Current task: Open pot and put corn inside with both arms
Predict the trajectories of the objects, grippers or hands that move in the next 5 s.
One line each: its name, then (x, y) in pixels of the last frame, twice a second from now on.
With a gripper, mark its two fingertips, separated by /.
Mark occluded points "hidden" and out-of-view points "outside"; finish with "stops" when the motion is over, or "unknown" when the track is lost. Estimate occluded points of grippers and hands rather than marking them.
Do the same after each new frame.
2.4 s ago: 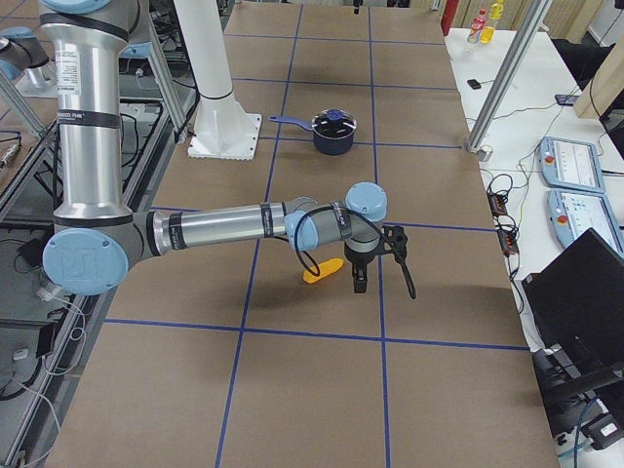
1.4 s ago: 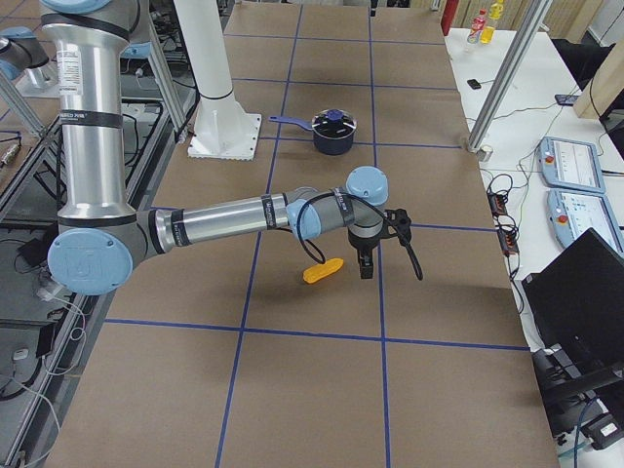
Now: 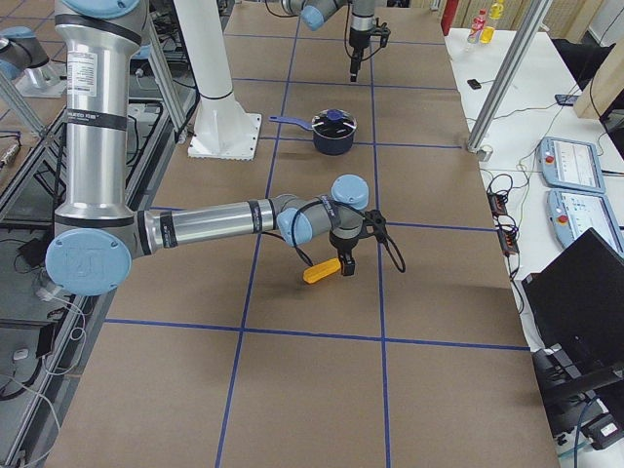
yellow corn cob: (323, 270) (323, 270) (323, 270) (323, 270) (323, 270) (325, 267) (328, 263) (332, 258) (336, 253) (341, 247) (345, 241)
robot's left gripper: (356, 72)/(352, 83) (349, 83)/(344, 95) (348, 84)/(342, 96) (347, 86)/(341, 98) (346, 86)/(341, 99) (346, 86)/(340, 99) (346, 86)/(340, 99) (345, 87)/(339, 100) (338, 96)/(331, 109) (341, 109)/(334, 121) (342, 110)/(334, 123)
robot's right gripper: (337, 246)/(344, 272) (323, 249)/(333, 272) (318, 253)/(329, 274) (314, 257)/(325, 278) (312, 263)/(322, 280) (312, 268)/(320, 280) (314, 267)/(320, 276) (320, 260)/(326, 270) (328, 251)/(334, 259) (332, 246)/(338, 254) (335, 242)/(342, 250)

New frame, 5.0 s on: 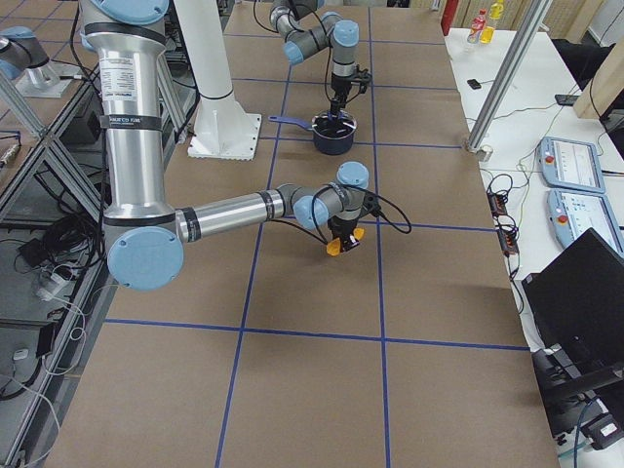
yellow corn cob: (345, 241) (345, 241) (345, 241) (345, 241) (345, 240) (348, 235) (350, 230) (349, 211) (343, 168) (339, 142) (336, 140)
glass lid with blue knob: (333, 121) (333, 121) (333, 121) (333, 121) (334, 121) (336, 119) (338, 117) (342, 110) (350, 95) (356, 82) (358, 73)
robot's left gripper: (342, 110)/(334, 123) (340, 111)/(333, 123) (336, 113)/(330, 123) (334, 114)/(329, 124) (332, 116)/(328, 125) (331, 117)/(327, 125) (335, 113)/(331, 121) (342, 104)/(338, 112) (352, 89)/(347, 96) (359, 76)/(354, 82) (364, 61)/(359, 66)
robot's right gripper: (335, 242)/(342, 250) (336, 241)/(342, 250) (336, 242)/(342, 250) (336, 242)/(342, 250) (335, 242)/(342, 251) (335, 243)/(342, 251) (337, 239)/(344, 247) (344, 213)/(351, 221) (341, 167)/(347, 174) (327, 131)/(332, 138) (322, 114)/(328, 121)

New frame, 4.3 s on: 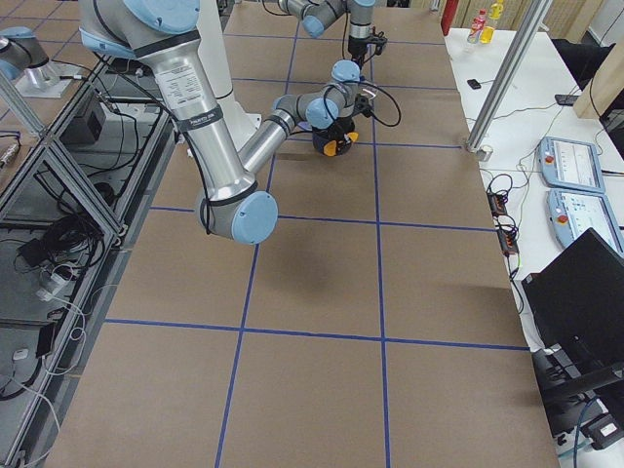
glass lid with blue knob: (355, 86) (357, 77) (359, 69) (356, 64) (350, 64) (347, 69) stops
robot's left gripper: (356, 81)/(351, 88) (362, 67)/(357, 73) (363, 57)/(358, 62) (358, 54)/(353, 60) (350, 53)/(345, 58) (346, 56)/(340, 61) (346, 58)/(341, 62) (347, 59)/(342, 63) (350, 59)/(342, 64) (355, 52)/(347, 58) (366, 28)/(359, 34)
robot's right gripper: (332, 145)/(338, 152) (324, 118)/(329, 125) (321, 111)/(327, 119) (320, 102)/(333, 118) (336, 99)/(349, 116) (339, 102)/(352, 118) (339, 104)/(352, 120) (339, 106)/(353, 122) (340, 107)/(354, 122) (349, 116)/(362, 132) (361, 141)/(372, 160)

